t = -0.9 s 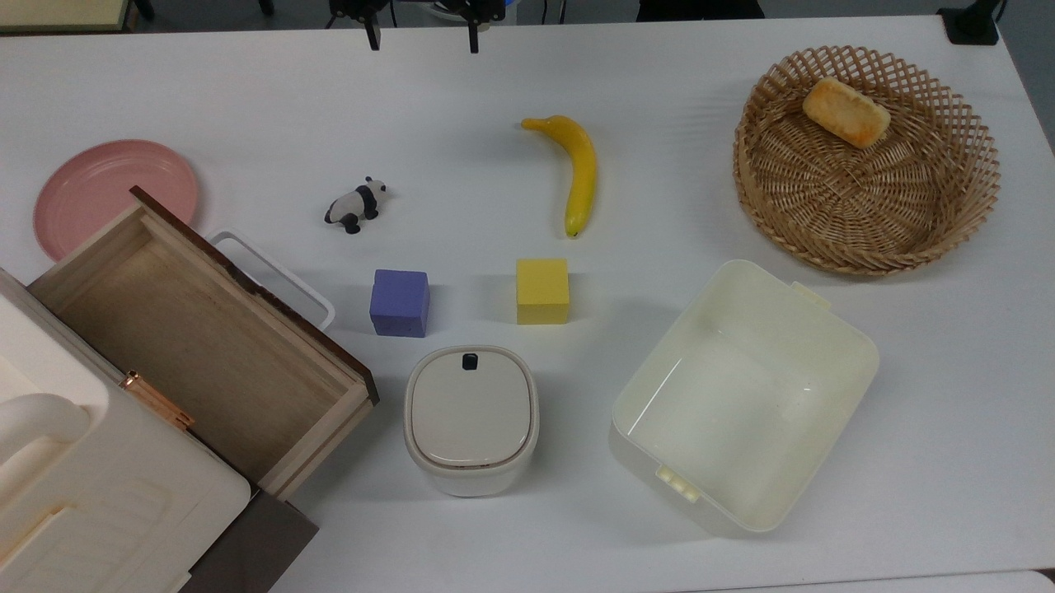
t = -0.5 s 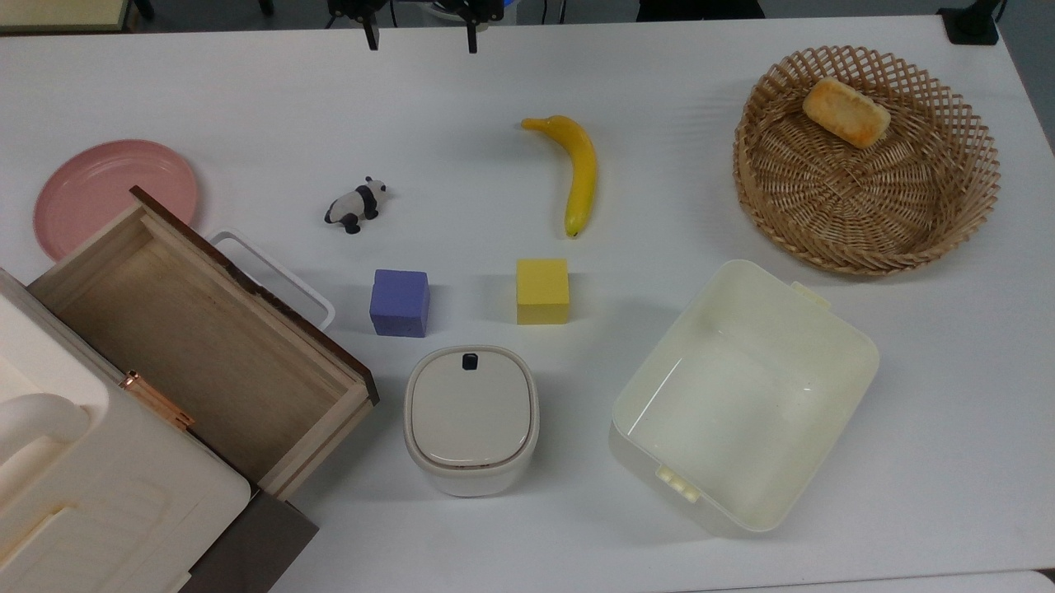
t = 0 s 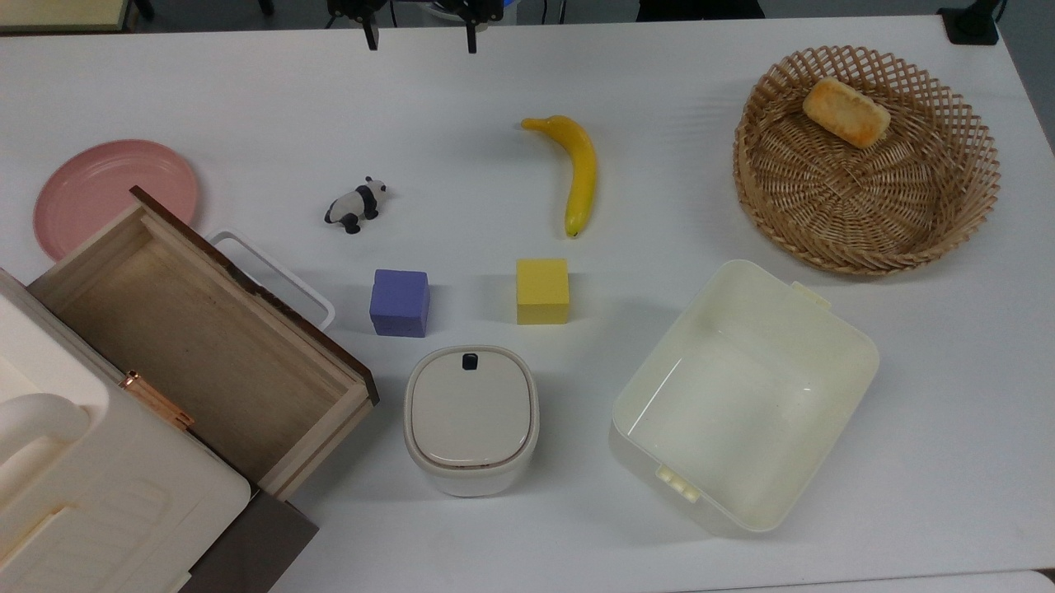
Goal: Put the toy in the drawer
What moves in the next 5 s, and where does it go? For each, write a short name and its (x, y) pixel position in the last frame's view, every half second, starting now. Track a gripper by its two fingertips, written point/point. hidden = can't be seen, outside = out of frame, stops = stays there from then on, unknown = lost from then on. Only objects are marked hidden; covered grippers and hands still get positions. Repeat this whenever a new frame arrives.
toy panda: (356, 204) (356, 204) (356, 204) (356, 204) (356, 204) (356, 204) (320, 175) (271, 170) (246, 190) (212, 223) (195, 271)
gripper: (377, 48)/(466, 50) (332, 43)/(420, 51) (281, 59)/(362, 76) (297, 119)/(358, 150) (320, 178)/(367, 214) (349, 209)/(376, 229) (319, 180)/(343, 195) (271, 173)/(300, 187) (234, 187)/(272, 193) (194, 243)/(237, 235) (169, 294)/(202, 278)

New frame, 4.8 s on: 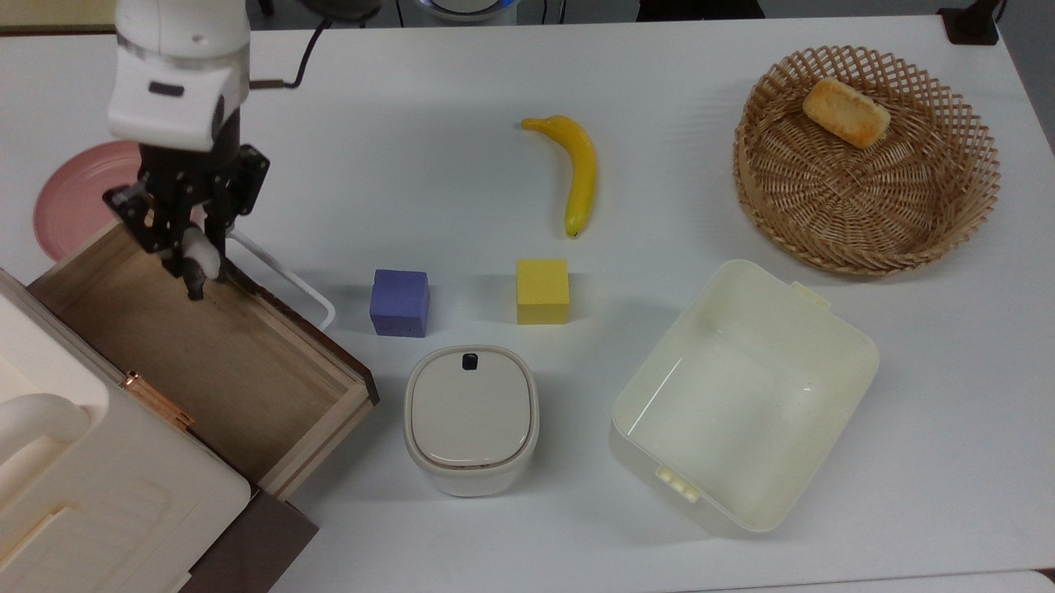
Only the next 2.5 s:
toy panda: (196, 254) (192, 310) (178, 308) (170, 301) stops
gripper: (175, 273)/(211, 258) (166, 313)/(202, 294) (159, 312)/(199, 293) (194, 284)/(244, 272) (304, 174)/(360, 170) (341, 99)/(432, 101)

